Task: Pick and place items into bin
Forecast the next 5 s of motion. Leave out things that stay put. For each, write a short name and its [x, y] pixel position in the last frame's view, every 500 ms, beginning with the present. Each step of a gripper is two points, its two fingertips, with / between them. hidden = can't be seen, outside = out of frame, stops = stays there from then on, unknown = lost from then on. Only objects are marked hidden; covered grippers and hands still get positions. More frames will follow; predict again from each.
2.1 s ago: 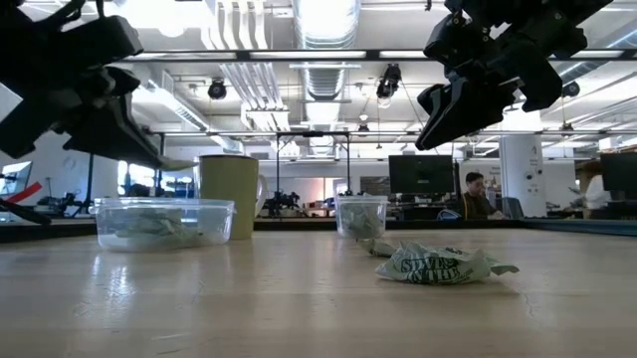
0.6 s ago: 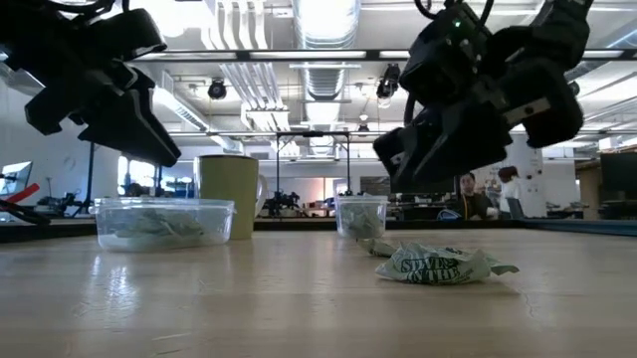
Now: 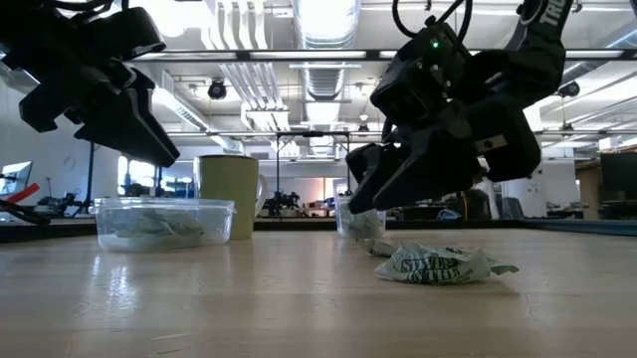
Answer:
crumpled green paper bill: [378, 248] [378, 248] [378, 249] [382, 212] [374, 154] [353, 145] [356, 192] [358, 201] [359, 207] stops
robot's left gripper: [175, 155]/[171, 161] [176, 154]/[172, 160] [175, 155]/[172, 161] [175, 155]/[172, 161] [176, 154]/[172, 160] [176, 155]/[172, 160] [176, 154]/[172, 160] [176, 154]/[172, 160] [176, 154]/[172, 160] [176, 155]/[172, 160] [186, 145]/[183, 148]
robot's right gripper: [374, 205]/[352, 208] [377, 230]/[355, 232] [364, 257]/[344, 256] [360, 244]/[358, 244] [345, 155]/[345, 155] [333, 141]/[333, 141] [338, 192]/[338, 192] [342, 199]/[342, 199] [342, 201]/[342, 201] [341, 188]/[341, 186] [359, 136]/[356, 135]

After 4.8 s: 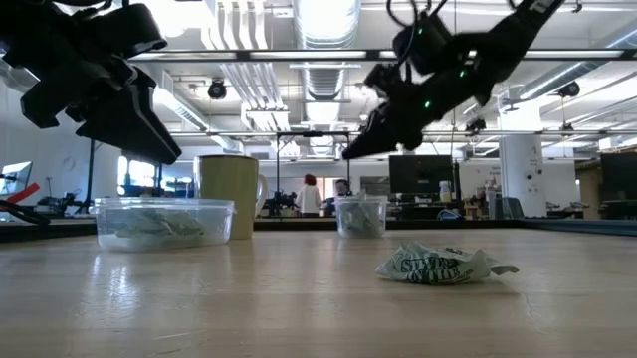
crumpled bill with bold lettering: [431, 265] [431, 265] [431, 265] [431, 265] [431, 265] [432, 264] [434, 263] [436, 263] [386, 243] [336, 224] [321, 236]
crumpled green paper bill: [471, 264] [471, 264] [471, 264] [471, 264] [471, 264] [475, 260] [480, 256] [485, 252] [426, 237] [368, 223] [353, 236]
robot's left gripper: [178, 153]/[174, 158] [233, 78]/[225, 71] [313, 87]/[292, 84] [420, 189]/[410, 198] [420, 222]/[414, 231] [409, 235]/[401, 246] [421, 263]/[414, 279] [418, 269]/[418, 269] [400, 158]/[400, 158] [325, 213]/[325, 213] [318, 224]/[314, 226]
robot's right gripper: [342, 161]/[342, 159] [415, 119]/[404, 122] [464, 161]/[451, 165] [470, 173]/[459, 176] [472, 176]/[462, 178] [471, 176]/[462, 177] [468, 173]/[459, 175] [467, 174]/[458, 175] [466, 174]/[459, 175] [463, 172]/[456, 173] [452, 168]/[441, 170]

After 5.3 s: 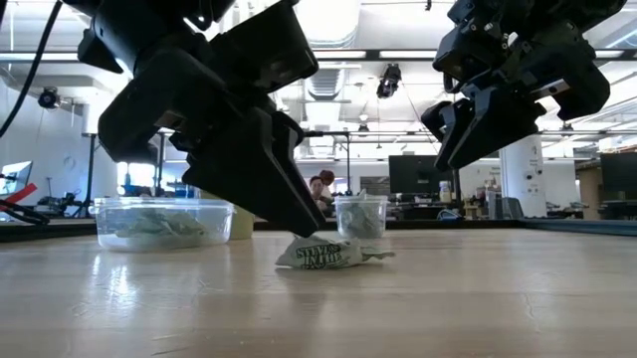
crumpled bill with bold lettering: [320, 254] [320, 254] [320, 254] [327, 235] [302, 194] [222, 167] [184, 195] [179, 217] stops
robot's left gripper: [318, 224]/[312, 229] [308, 234]/[299, 238] [305, 236]/[304, 237] [314, 225]/[314, 225] [312, 177]/[312, 177] [217, 155]/[217, 155] [179, 180]/[179, 180] [179, 178]/[179, 184] [194, 138]/[196, 147] [187, 109]/[185, 113] [188, 109]/[186, 114]
robot's right gripper: [452, 168]/[441, 170] [452, 168]/[441, 170] [451, 168]/[442, 170] [451, 168]/[442, 170] [451, 168]/[443, 170] [451, 168]/[442, 170] [449, 168]/[441, 170] [448, 168]/[440, 169] [425, 158]/[416, 160] [386, 198]/[374, 198] [377, 231]/[349, 228]

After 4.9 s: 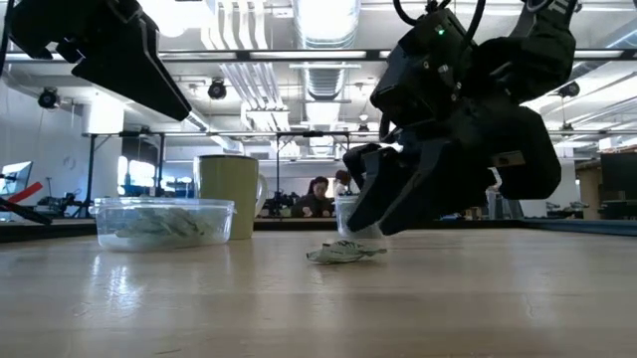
crumpled green paper bill: [359, 207] [359, 207] [359, 207] [359, 207] hidden [359, 207] [357, 209] [352, 210] [347, 211] stops
crumpled green paper bill: [345, 252] [345, 252] [344, 251] [342, 248] [347, 213] [352, 152] [356, 178] [355, 196] [350, 193] stops
small clear plastic tub: [361, 217] [361, 217] [361, 217] [361, 217] [361, 217] [361, 217] [358, 215] [353, 215] [348, 216] stops
robot's left gripper: [188, 109]/[186, 113] [188, 109]/[186, 114] [188, 109]/[186, 114] [188, 109]/[186, 114] [188, 110]/[186, 114] [189, 109]/[187, 114] [194, 105]/[192, 110] [196, 105]/[194, 110] [195, 107]/[193, 112] [196, 107]/[193, 112] [202, 100]/[199, 106]
robot's right gripper: [380, 228]/[352, 226] [380, 252]/[351, 246] [373, 259]/[351, 254] [365, 258]/[359, 256] [367, 222]/[366, 222] [368, 148]/[367, 148] [375, 185]/[375, 185] [367, 201]/[367, 201] [366, 192]/[366, 192] [361, 193]/[361, 191] [364, 169]/[365, 162]

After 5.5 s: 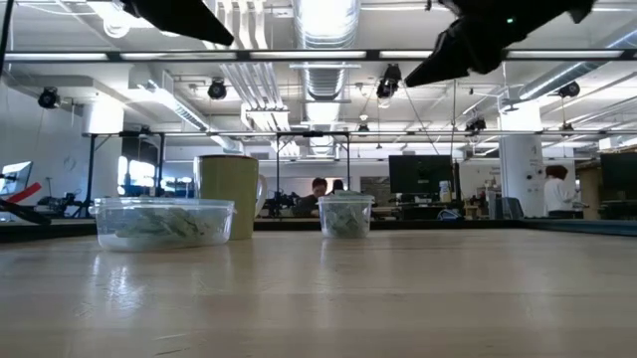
robot's left gripper: [222, 35]/[230, 40] outside [184, 4]/outside [162, 20]/[154, 14] [162, 40]/[153, 33] [154, 47]/[144, 40] [158, 53]/[150, 46] [159, 71]/[150, 66] [159, 69]/[150, 63] [159, 73]/[150, 68] [160, 77]/[151, 72]
robot's right gripper: [404, 88]/[403, 87] [456, 40]/[449, 43] [499, 7]/[487, 13] outside/[490, 2] [500, 11]/[488, 17] [492, 29]/[483, 35] [499, 31]/[491, 36] [498, 62]/[491, 66] [518, 49]/[507, 54] [498, 103]/[491, 107] [502, 86]/[496, 89]

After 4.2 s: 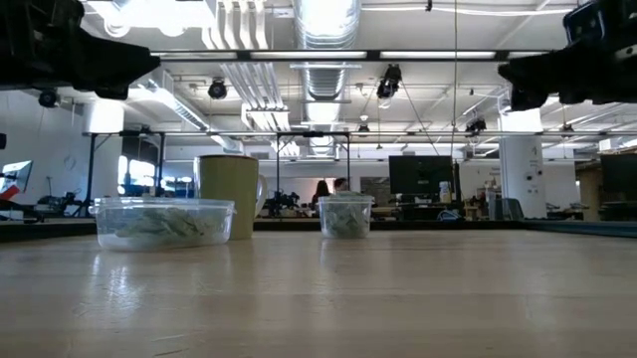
robot's left gripper: [159, 71]/[150, 65] [160, 80]/[150, 76] [160, 77]/[150, 72] [160, 81]/[150, 76] [158, 103]/[148, 101] stops
robot's right gripper: [505, 64]/[498, 68] [501, 114]/[494, 118] [508, 77]/[501, 80] [512, 87]/[504, 90] stops

